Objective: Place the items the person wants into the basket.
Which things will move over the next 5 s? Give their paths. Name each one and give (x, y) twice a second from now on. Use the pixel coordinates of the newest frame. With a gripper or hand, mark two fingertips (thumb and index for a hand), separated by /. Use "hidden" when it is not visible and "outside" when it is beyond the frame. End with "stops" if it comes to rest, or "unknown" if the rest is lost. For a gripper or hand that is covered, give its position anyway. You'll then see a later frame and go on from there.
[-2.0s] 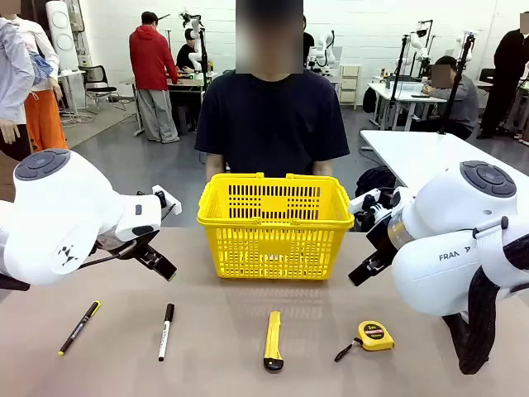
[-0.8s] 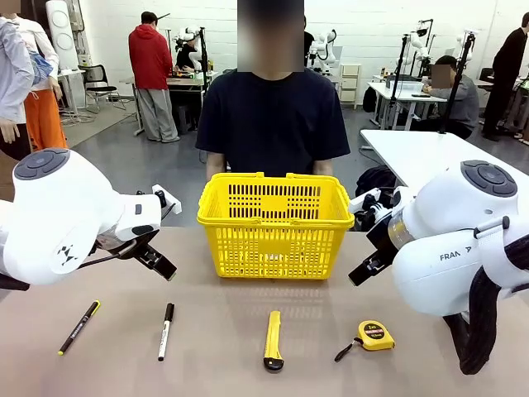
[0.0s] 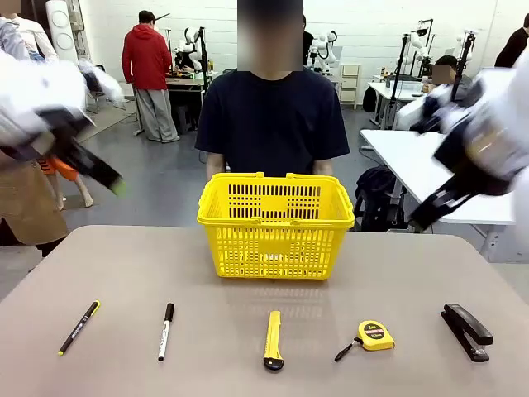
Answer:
hand on the left: outside outside outside outside outside outside outside (270, 164)/(264, 183) (266, 218)/(263, 247) stops
robot's left gripper: (127, 197)/(95, 177) (84, 143)/(47, 119) (56, 127)/(49, 125) outside outside outside outside outside outside outside (181, 236)/(148, 204)
robot's right gripper: (451, 201)/(411, 228) (511, 164)/(459, 199) outside/(515, 177) outside outside outside outside stops

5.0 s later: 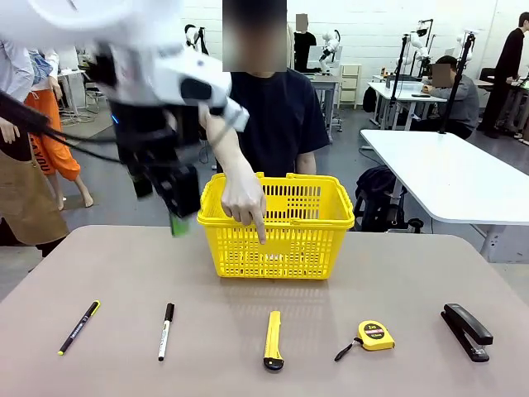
yellow utility knife: (274, 340) (274, 340) (274, 340) (274, 340) (274, 340) (274, 340) (274, 340) (274, 340) (274, 340) (276, 336) (272, 303)
hand on the left: (264, 215)/(263, 243) (268, 212)/(265, 240) (272, 212)/(270, 240) (263, 197)/(260, 220) (245, 173)/(240, 185) (235, 159)/(228, 165) outside outside outside outside outside
robot's left gripper: (181, 236)/(148, 204) (235, 286)/(187, 270) (254, 293)/(205, 280) (266, 300)/(216, 291) (298, 337)/(250, 328) (299, 342)/(253, 334) (299, 344)/(256, 338) (296, 346)/(254, 341) (283, 345)/(262, 341) (279, 344)/(269, 342) (287, 315)/(277, 313)

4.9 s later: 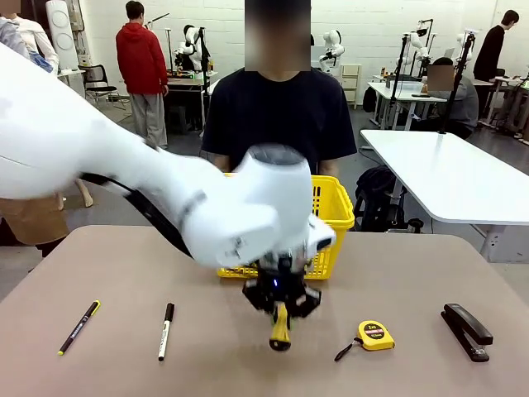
yellow utility knife: (280, 322) (241, 227) (256, 159) (265, 176) (269, 185) (272, 194) (277, 210) (275, 235) (270, 249) stops
robot's left gripper: (286, 330)/(276, 329) (254, 226)/(239, 223) (262, 163)/(252, 159) (274, 189)/(265, 183) (275, 189)/(267, 184) (281, 200)/(273, 194) (281, 217)/(274, 211) (283, 217)/(276, 212) (286, 222)/(271, 210) (288, 216)/(267, 201) (233, 156)/(207, 140)

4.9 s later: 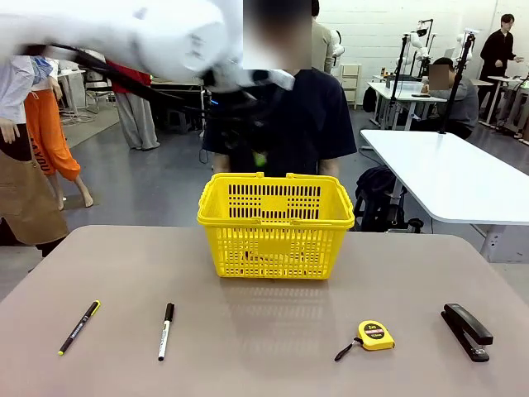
hand on the right: outside outside outside outside outside outside outside (341, 183)/(350, 187) (399, 234)/(418, 248) (408, 243)/(430, 260) (408, 239)/(431, 255)
robot's left gripper: (256, 162)/(230, 146) (122, 212)/(102, 196) (101, 234)/(79, 217) (99, 232)/(78, 215) outside/(0, 127) outside outside stops

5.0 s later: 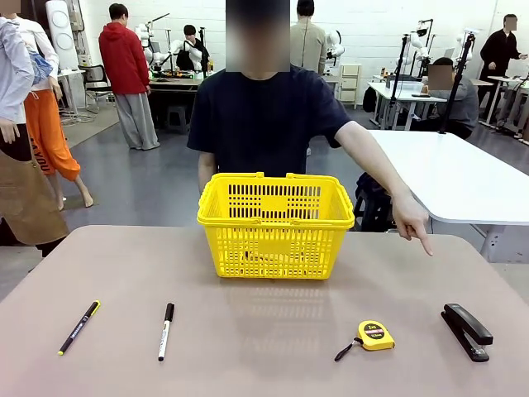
black stapler: (467, 332) (467, 332) (467, 332) (467, 332) (467, 332) (467, 332) (468, 332) (471, 332) (486, 298) (481, 253) (388, 198)
hand on the right: (408, 239)/(431, 255) (405, 239)/(424, 254) (406, 242)/(426, 256) (408, 246)/(428, 262) (409, 249)/(428, 265) (410, 251)/(429, 267) (410, 251)/(430, 267) (409, 250)/(430, 266) (382, 227)/(395, 239) (355, 205)/(359, 213) outside
robot's right gripper: outside outside/(504, 198) (526, 265)/(476, 253) (507, 283)/(462, 279) (498, 304)/(455, 304) (495, 320)/(453, 323) (490, 331)/(457, 335) (483, 333)/(465, 336) (486, 333)/(472, 335) outside/(523, 233) (417, 171)/(406, 171)

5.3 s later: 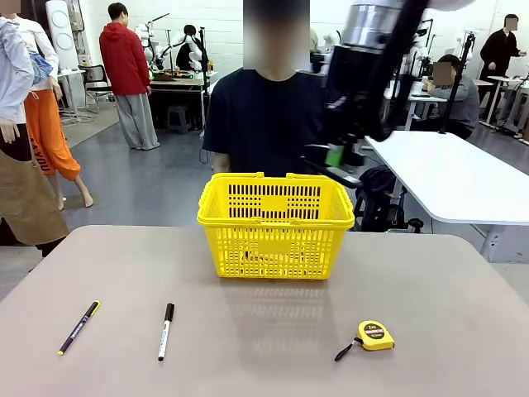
black stapler: (332, 165) (312, 190) (293, 215) (288, 221) (285, 226) (283, 223) (281, 220) (278, 243) (277, 256) stops
robot's right gripper: (339, 163)/(329, 165) (304, 175)/(297, 178) (300, 213)/(294, 216) (298, 225)/(292, 229) (291, 225)/(286, 229) (287, 214)/(282, 220) (287, 210)/(281, 218) (291, 207)/(281, 221) (290, 200)/(275, 215) (373, 120)/(357, 128) outside

